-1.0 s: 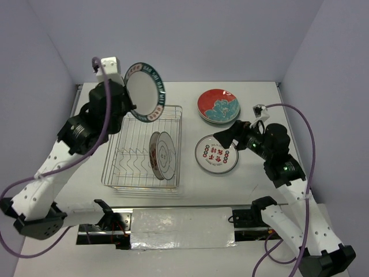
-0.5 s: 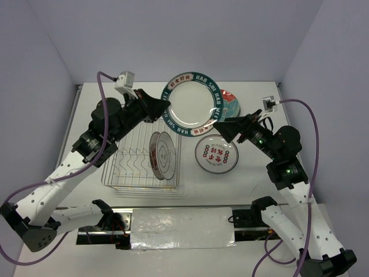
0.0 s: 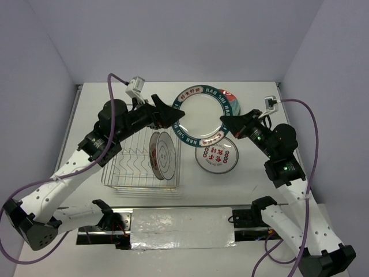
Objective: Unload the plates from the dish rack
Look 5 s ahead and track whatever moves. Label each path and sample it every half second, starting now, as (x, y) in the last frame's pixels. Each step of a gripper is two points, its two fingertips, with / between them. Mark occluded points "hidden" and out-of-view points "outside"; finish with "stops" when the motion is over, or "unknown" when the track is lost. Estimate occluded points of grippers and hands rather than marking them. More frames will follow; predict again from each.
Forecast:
white plate with green lettered rim: (202, 116) (219, 141) (221, 152) (216, 153) stops
white plate with red characters: (158, 156) (158, 156) (158, 156) (158, 156) (158, 156) (157, 157) (157, 158) (151, 132) (165, 119) (182, 114) (200, 123)
robot's left gripper: (170, 111)/(183, 112) (121, 121)/(142, 120) (119, 138)/(141, 139) (123, 140)/(143, 141) (136, 147)/(152, 149) (143, 148)/(150, 149) (147, 151)/(148, 151) (138, 124)/(139, 124) (136, 97)/(136, 97) (163, 117)/(163, 117) (158, 120)/(173, 121)
robot's right gripper: (223, 115)/(223, 115) (235, 140)/(235, 140) (231, 148)/(241, 152) (230, 158)/(245, 160) (238, 143)/(255, 147) (239, 148)/(256, 150) (239, 148)/(256, 151) (238, 147)/(256, 150) (219, 138)/(236, 139) (209, 126)/(218, 121) (218, 121)/(218, 121)

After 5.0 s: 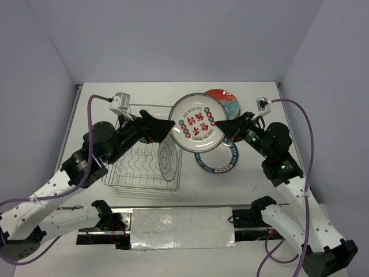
white plate with red characters: (198, 122) (222, 139) (222, 152) (216, 152) (216, 152) (216, 152) (216, 152) (216, 152) (216, 152) (216, 152) hidden
white plate with thin dark rim and emblem: (167, 157) (167, 157) (167, 157) (167, 157) (168, 157) (166, 144) (174, 129) (192, 138) (219, 133) (223, 147) (217, 151)
robot's left gripper: (158, 120)/(173, 121) (139, 129)/(160, 130) (140, 136)/(162, 139) (143, 144)/(166, 148) (155, 152)/(163, 153) (152, 135)/(153, 135) (160, 131)/(161, 131) (174, 136)/(178, 138) (137, 133)/(157, 131) (121, 141)/(142, 140) (120, 142)/(143, 142)
robot's right gripper: (218, 121)/(218, 121) (236, 144)/(236, 145) (231, 150)/(244, 154) (232, 151)/(248, 154) (240, 144)/(257, 148) (243, 142)/(261, 146) (217, 135)/(230, 132) (211, 134)/(211, 134) (238, 136)/(238, 136) (233, 145)/(244, 150) (231, 153)/(246, 155)

